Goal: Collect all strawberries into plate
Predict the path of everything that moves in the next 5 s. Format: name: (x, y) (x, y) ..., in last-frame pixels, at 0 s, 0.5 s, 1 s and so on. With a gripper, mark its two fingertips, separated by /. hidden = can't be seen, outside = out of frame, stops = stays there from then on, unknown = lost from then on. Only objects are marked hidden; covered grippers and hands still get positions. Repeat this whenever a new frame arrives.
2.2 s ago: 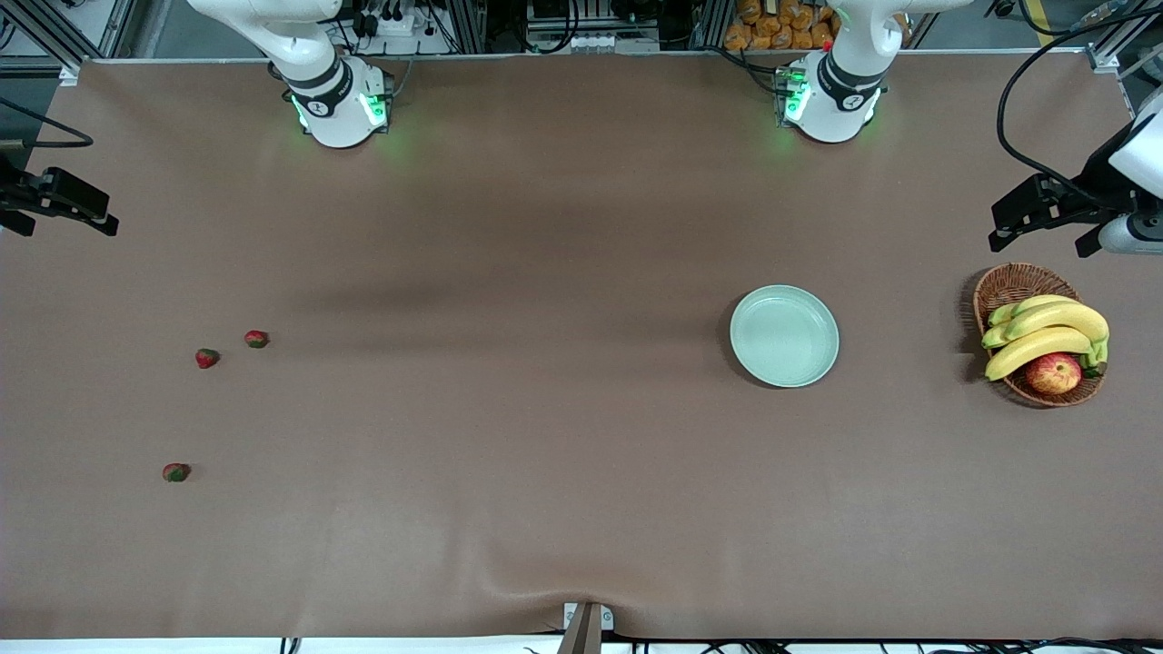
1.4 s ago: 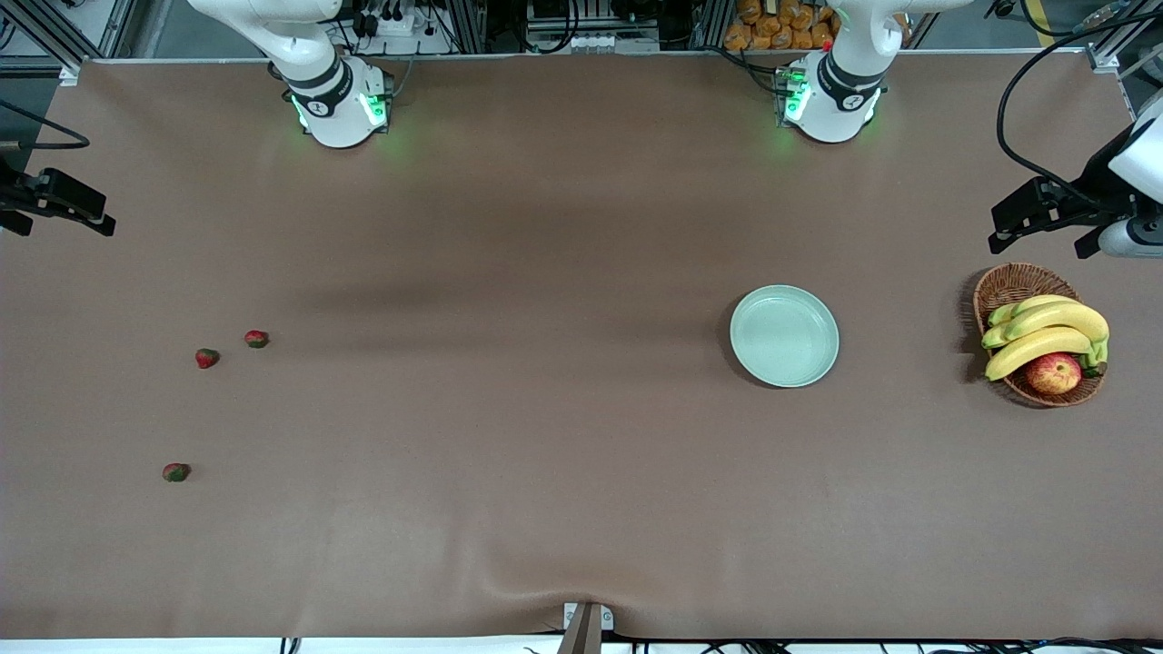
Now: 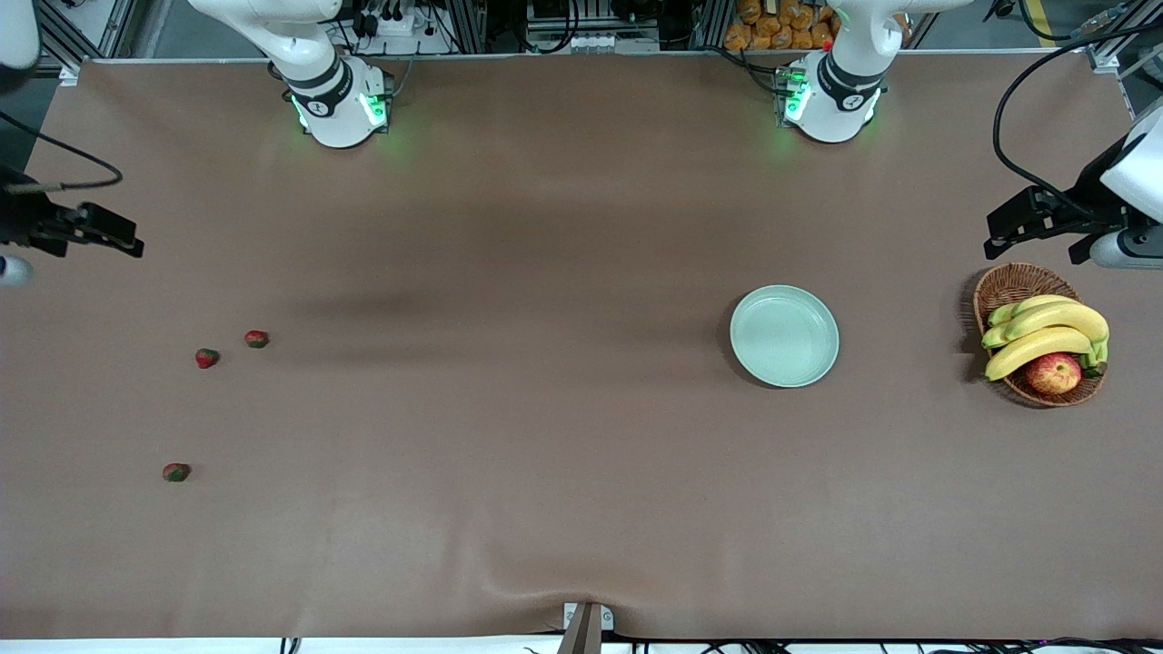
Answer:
robot's left gripper: (990, 254)/(1068, 257) (989, 255)/(1067, 258) (984, 259)/(1060, 262) (983, 260)/(1060, 263) (984, 260)/(1060, 263) (983, 260)/(1060, 263) (983, 260)/(1060, 263) (983, 260)/(1060, 263) (980, 263)/(1055, 266) (971, 265)/(1046, 270) (893, 306)/(958, 315)
robot's right gripper: (69, 251)/(140, 251) (129, 305)/(187, 307) (194, 316)/(244, 318) (217, 333)/(263, 336) (225, 334)/(269, 337) (229, 333)/(273, 336) (240, 334)/(272, 336) (247, 334)/(262, 336) (271, 364)/(288, 364) (403, 378)/(420, 381) (494, 377)/(509, 382)

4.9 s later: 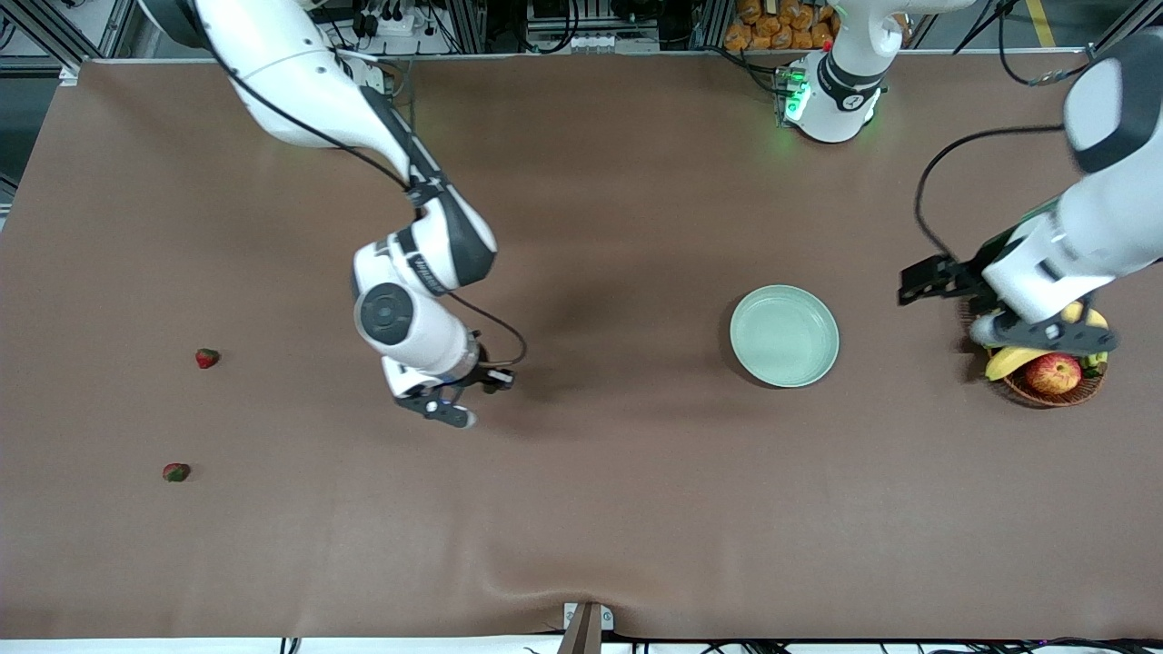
robot's left gripper: (905, 299)/(971, 307) (841, 328)/(903, 338) (789, 350)/(846, 357) (743, 381)/(796, 389) (654, 388)/(704, 393) (591, 389)/(638, 393) (570, 396)/(616, 401) (545, 385)/(591, 393) (552, 389)/(593, 401) (557, 395)/(577, 401) (560, 397)/(575, 402)
robot's right gripper: (484, 378)/(499, 383) (536, 398)/(551, 404) (566, 391)/(581, 396) (537, 401)/(580, 418) (400, 431)/(443, 454) (225, 451)/(272, 466) (146, 467)/(200, 464) (131, 480)/(186, 464) (135, 484)/(188, 462) (143, 483)/(193, 461) (152, 481)/(191, 464)

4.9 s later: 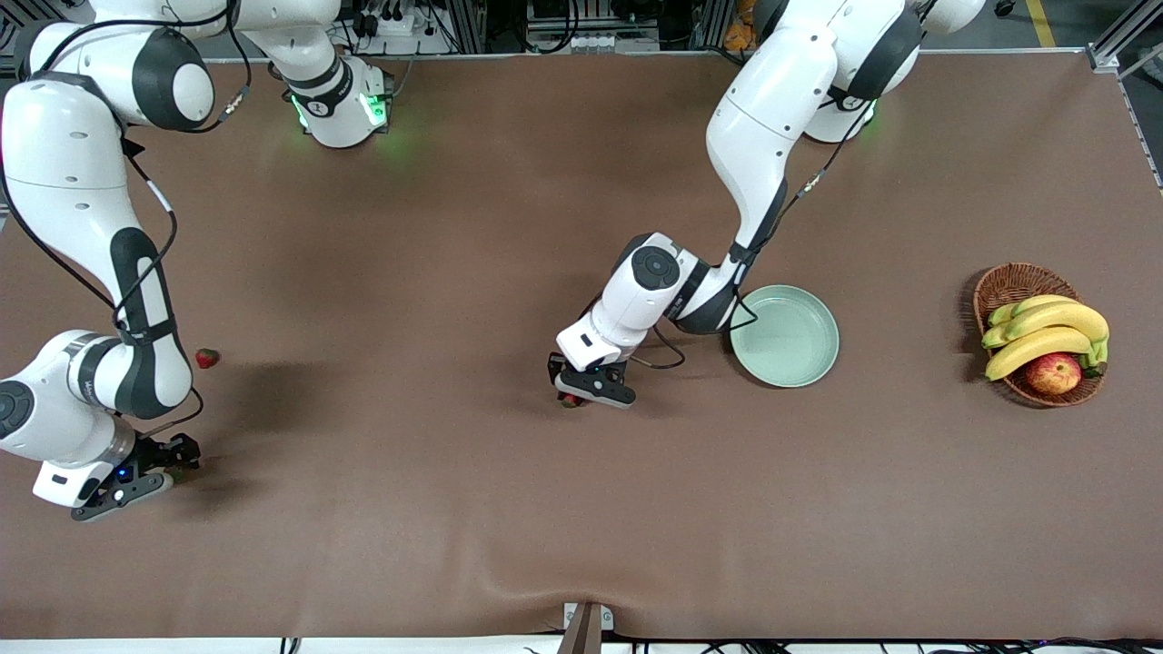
red strawberry: (571, 398) hidden hidden hidden hidden hidden hidden hidden hidden (796, 349) (796, 349)
robot's left gripper: (560, 397)/(575, 401) (583, 411)/(599, 415) (659, 386)/(677, 389) (766, 356)/(784, 357) (786, 346)/(803, 346) (780, 349)/(809, 349) (758, 355)/(809, 356) (745, 363)/(798, 365) (733, 369)/(786, 372) (705, 365)/(759, 370) (619, 337)/(672, 342)
robot's right gripper: (151, 481)/(192, 463) (165, 477)/(183, 469) (178, 474)/(195, 465) (235, 456)/(252, 449) (349, 437)/(366, 435) (487, 389)/(503, 392) (568, 337)/(583, 343) (577, 344)/(597, 353) (540, 363)/(581, 385) (430, 396)/(473, 422) (288, 401)/(336, 419)

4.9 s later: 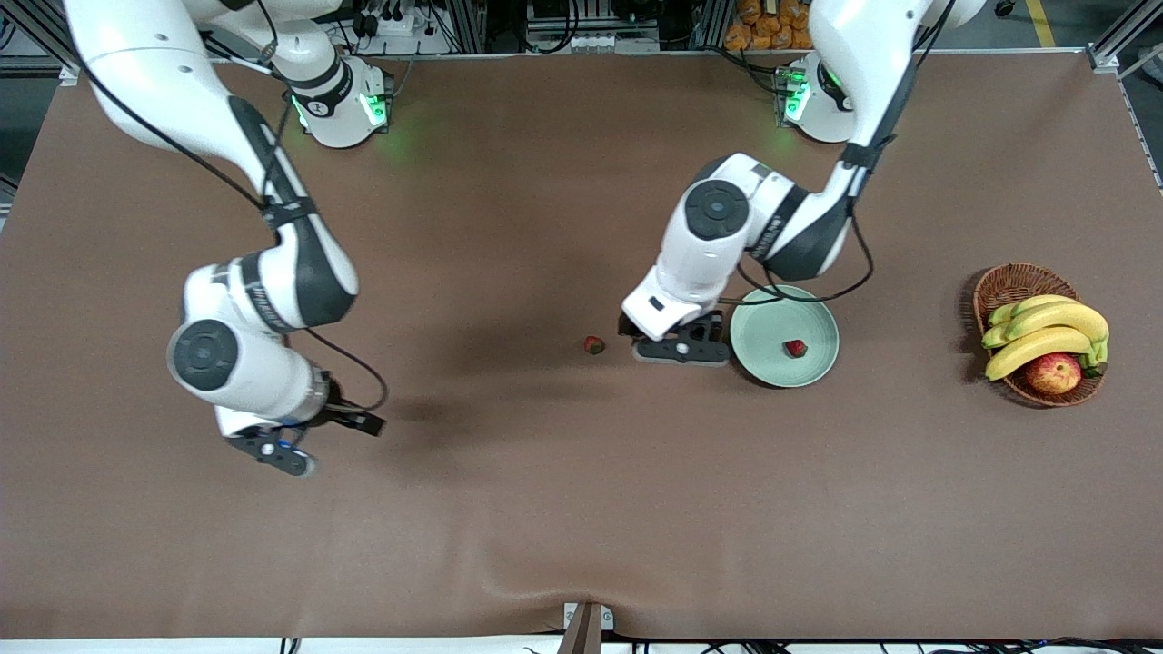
robot's left gripper: (638, 343)/(691, 347) (590, 325)/(640, 328) (574, 327)/(622, 330) (572, 334)/(613, 338) (577, 341)/(608, 345) (582, 343)/(605, 345) (592, 351)/(608, 352) (706, 370)/(725, 372) (780, 356)/(798, 358) (769, 354)/(786, 356) (754, 355)/(792, 359)
robot's right gripper: (331, 404)/(377, 426) (212, 386)/(261, 400) (154, 367)/(200, 381) (173, 358)/(213, 372) (189, 353)/(228, 366) (202, 356)/(220, 363) (207, 360)/(221, 364) (229, 386)/(244, 390) (355, 416)/(369, 423) (474, 428)/(487, 437) (534, 421)/(547, 429)

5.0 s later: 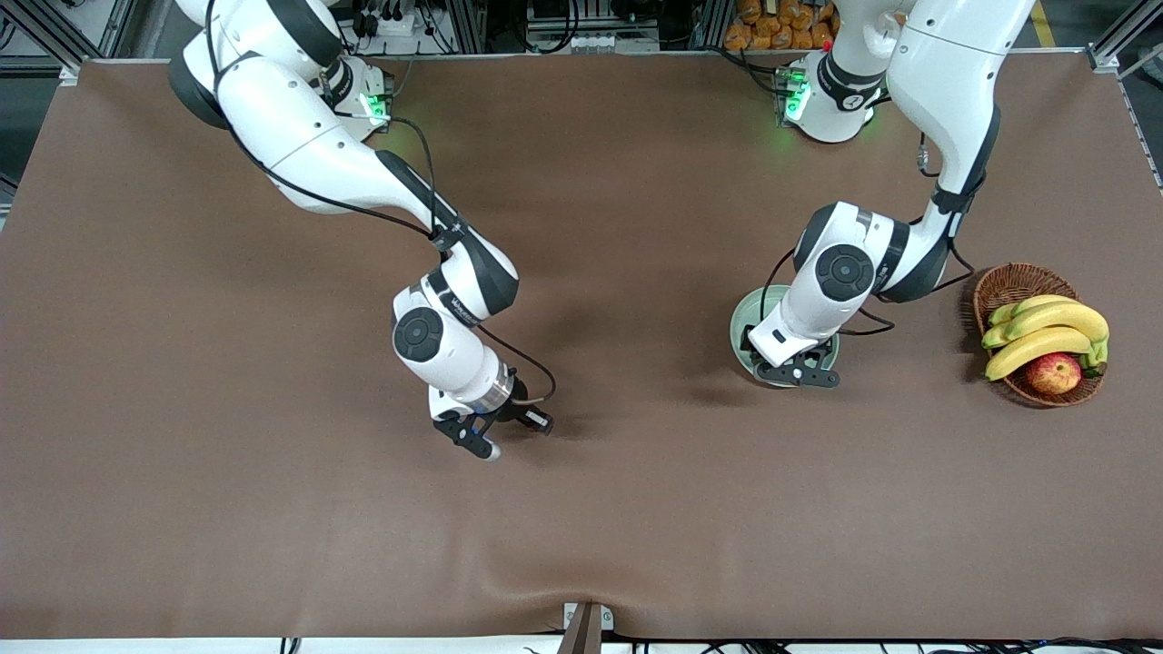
robot's left gripper: (754, 355)/(792, 359) (743, 372)/(795, 379) (691, 360)/(744, 365) (633, 353)/(685, 355) (579, 366)/(627, 367) (536, 369)/(583, 376) (530, 384)/(577, 394) (522, 384)/(567, 396) (530, 389)/(559, 398) (533, 393)/(549, 398) (559, 386)/(576, 389)
robot's right gripper: (534, 421)/(547, 429) (537, 395)/(552, 402) (513, 393)/(551, 413) (391, 404)/(439, 426) (279, 395)/(334, 409) (198, 358)/(260, 362) (99, 289)/(170, 285) (87, 251)/(161, 246) (86, 240)/(158, 240) (72, 236)/(145, 236) (56, 234)/(130, 233)

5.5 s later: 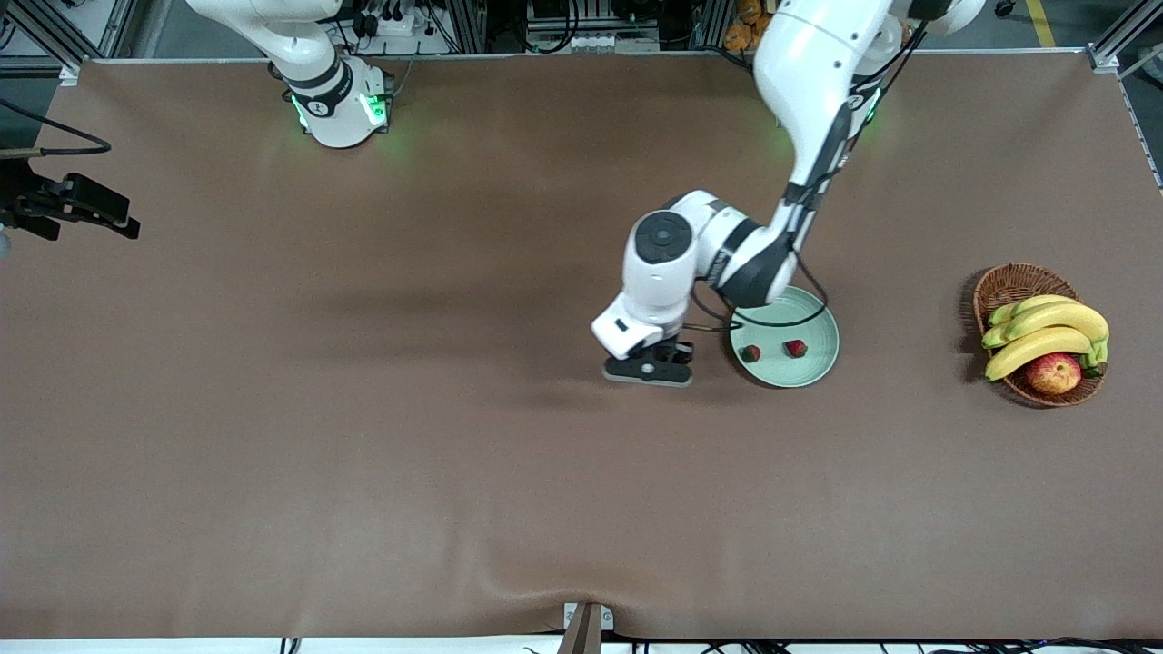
robot's left gripper: (635, 372)/(654, 374) (721, 341)/(740, 343) (792, 342)/(810, 344) (768, 334)/(788, 337) (755, 337)/(804, 343) (800, 373)/(856, 379) (830, 384)/(889, 393) (856, 377)/(919, 387) (889, 333)/(958, 344) (926, 225)/(1003, 236) (944, 237)/(1021, 246)
robot's right gripper: (62, 234)/(136, 232) (63, 234)/(137, 232) (68, 234)/(140, 232) (77, 235)/(148, 232) (80, 235)/(152, 232) stops

